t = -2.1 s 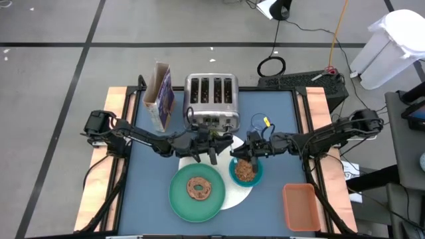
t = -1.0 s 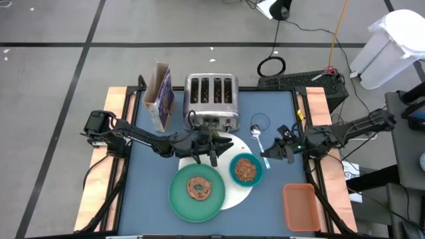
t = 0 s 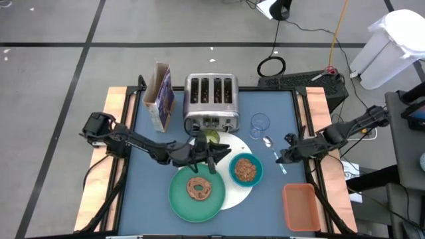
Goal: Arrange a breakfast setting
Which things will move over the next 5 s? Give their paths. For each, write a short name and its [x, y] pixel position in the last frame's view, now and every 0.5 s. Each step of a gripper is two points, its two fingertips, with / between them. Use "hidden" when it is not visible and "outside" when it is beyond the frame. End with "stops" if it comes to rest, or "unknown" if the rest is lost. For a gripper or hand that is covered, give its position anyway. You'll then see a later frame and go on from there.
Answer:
metal spoon: [274, 153] [274, 155] [265, 158] stops
robot's left gripper: [229, 146]/[231, 150] [228, 148]/[229, 151] [227, 149]/[229, 153] [227, 148]/[229, 152] [227, 148]/[229, 152] [227, 148]/[229, 152] [227, 148]/[229, 152] [227, 148]/[229, 152] [227, 147]/[229, 152] [216, 137]/[218, 143] [192, 129]/[193, 136]
robot's right gripper: [277, 162]/[277, 162] [276, 163]/[276, 163] [263, 167]/[263, 167] [263, 166]/[264, 166] [264, 166]/[264, 166] [264, 166]/[264, 166] [263, 166]/[265, 167] [264, 171]/[268, 172] [265, 172]/[267, 172] [263, 167]/[264, 167] [264, 159]/[264, 158]

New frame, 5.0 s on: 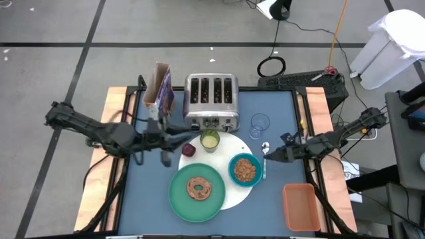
robot's left gripper: [192, 129]/[193, 136] [168, 121]/[169, 127] [162, 119]/[163, 125] [165, 122]/[167, 127] [166, 123]/[167, 128] [162, 123]/[163, 129] stops
robot's right gripper: [264, 159]/[264, 158] [287, 143]/[283, 140] [285, 140]/[282, 135] [275, 139]/[274, 134] [275, 140]/[274, 134] [276, 138]/[276, 132] [272, 138]/[273, 132] [270, 138]/[270, 133] [272, 139]/[272, 133] [267, 141]/[268, 136] [266, 140]/[266, 134]

